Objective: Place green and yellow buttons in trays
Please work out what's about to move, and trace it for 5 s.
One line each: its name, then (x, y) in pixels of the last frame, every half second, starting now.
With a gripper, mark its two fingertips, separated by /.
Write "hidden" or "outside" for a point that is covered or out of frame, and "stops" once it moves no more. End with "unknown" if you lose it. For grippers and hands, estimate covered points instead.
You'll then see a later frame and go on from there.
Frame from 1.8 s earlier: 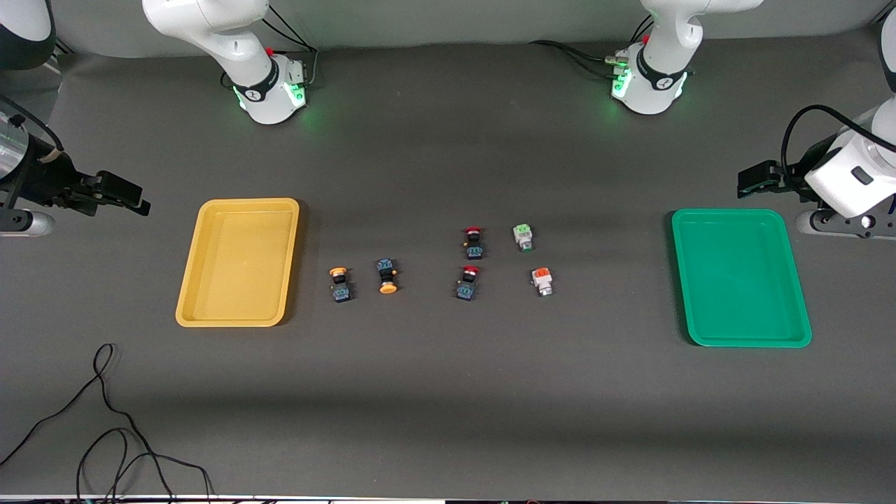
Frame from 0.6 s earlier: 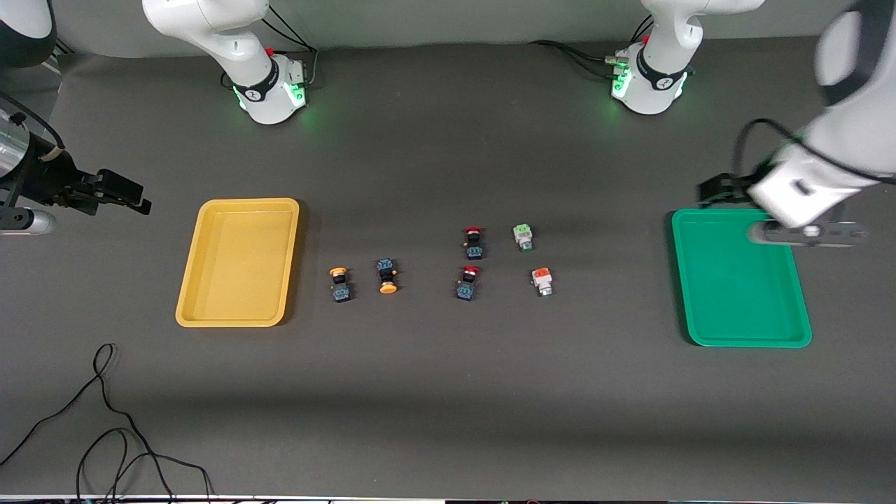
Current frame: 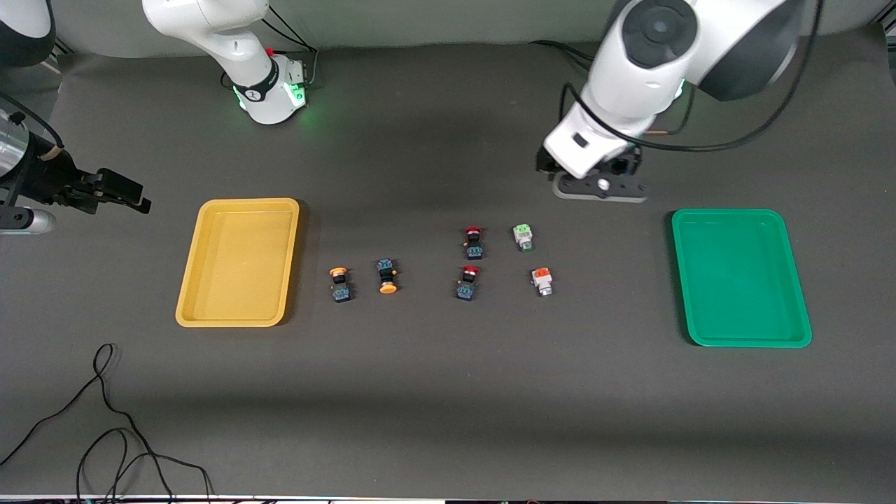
white button with green top: (522, 237) (522, 237) (522, 237) hidden hidden hidden hidden (702, 264) (722, 286) (716, 286) (711, 286)
black button with yellow cap: (340, 284) (340, 284) (340, 284) (340, 284) (340, 284) (340, 284) (340, 284) (340, 284) (337, 284) (316, 284) (294, 283)
robot's left gripper: (552, 176)/(603, 179) (521, 194)/(568, 194) (510, 228)/(548, 226) (508, 235)/(544, 232) (514, 235)/(536, 233) (518, 243)/(533, 241) (587, 243)/(605, 239) (734, 254)/(754, 252) (710, 283)/(727, 283) (705, 284)/(740, 285) (733, 280)/(781, 282)
robot's right gripper: (98, 209)/(147, 208) (97, 205)/(145, 205) (90, 201)/(138, 202) (90, 201)/(138, 202) (97, 201)/(145, 201) (187, 227)/(232, 228) (277, 258)/(317, 259) (303, 284)/(340, 285) (319, 292)/(354, 293) (329, 295)/(345, 295) (304, 292)/(320, 293)

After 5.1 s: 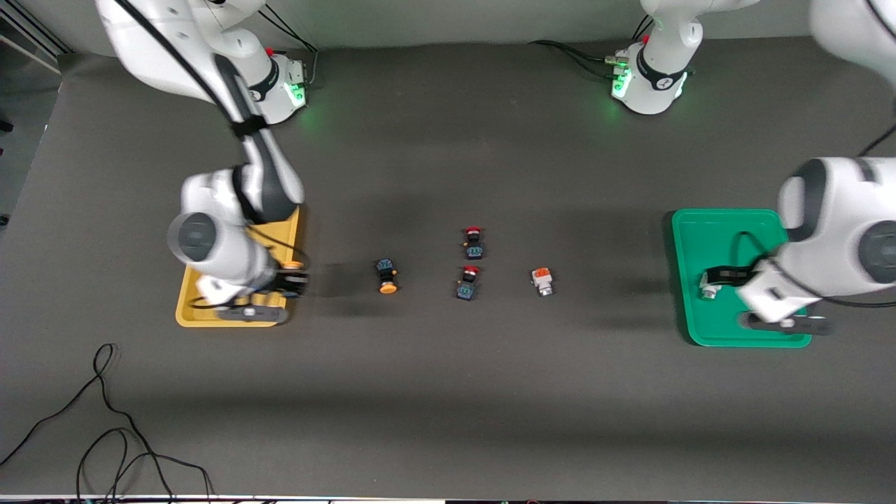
white button with orange top: (542, 281) (542, 281) hidden hidden hidden (630, 251) (664, 258) (718, 270) (756, 280) stops
black button with yellow cap: (290, 283) (259, 279) stops
black button with yellow cap: (386, 276) (386, 276) (386, 276) (386, 276) (386, 276) (386, 276) (346, 272) (280, 266) (216, 262) (222, 261) (229, 266)
robot's left gripper: (713, 280)/(762, 283) (564, 277)/(607, 274) (529, 287)/(566, 279) (527, 286)/(561, 277) (534, 280)/(549, 276) (575, 268)/(593, 263) (735, 243)/(755, 242) (772, 265)/(790, 266) (747, 274)/(767, 275) (785, 263)/(830, 267) (829, 227)/(884, 231)
robot's right gripper: (284, 290)/(301, 290) (246, 287)/(262, 286) (250, 284)/(274, 283) (271, 268)/(308, 269) (343, 261)/(380, 263) (376, 267)/(409, 267) (379, 273)/(394, 274) (309, 262)/(326, 264) (212, 259)/(229, 258) (211, 257)/(227, 256) (224, 262)/(240, 260)

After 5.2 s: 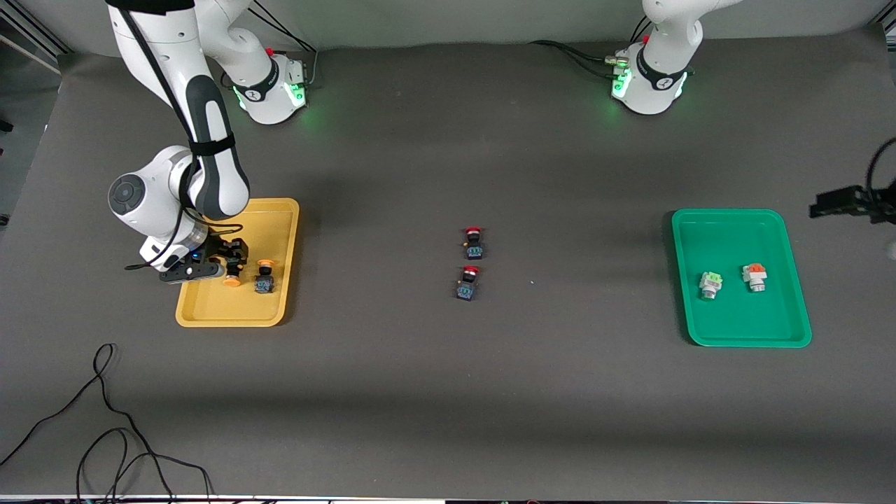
robot's left gripper: (814, 213)/(870, 218) (757, 188)/(816, 192) (748, 186)/(807, 190) (750, 189)/(810, 193) (751, 189)/(812, 192) (756, 189)/(817, 192) stops
robot's right gripper: (220, 264)/(243, 260) (212, 270)/(244, 265) (152, 256)/(189, 252) (66, 215)/(118, 213) (25, 187)/(84, 189) (38, 185)/(96, 187) (42, 184)/(98, 187) (52, 192)/(106, 197) (94, 184)/(149, 191) (106, 185)/(160, 192) (72, 204)/(128, 200)

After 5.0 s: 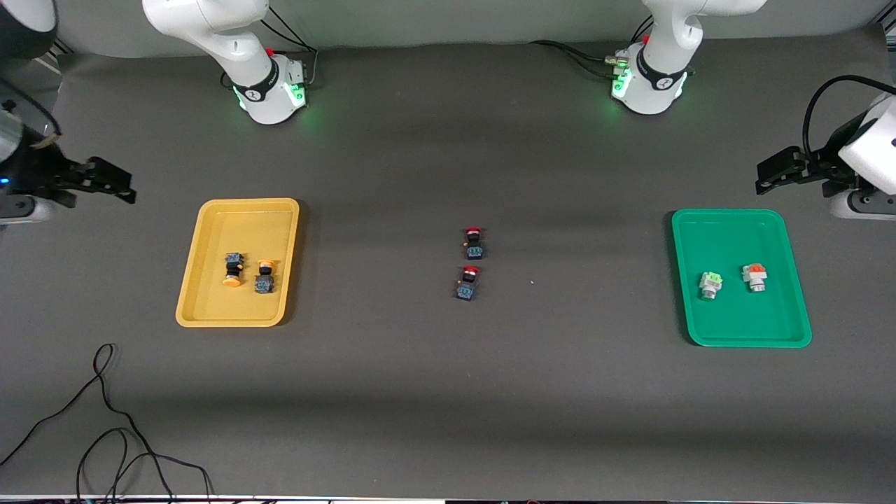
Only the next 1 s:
robot's right gripper: (76, 203)/(131, 199) (60, 214)/(117, 210) (63, 219)/(122, 215)

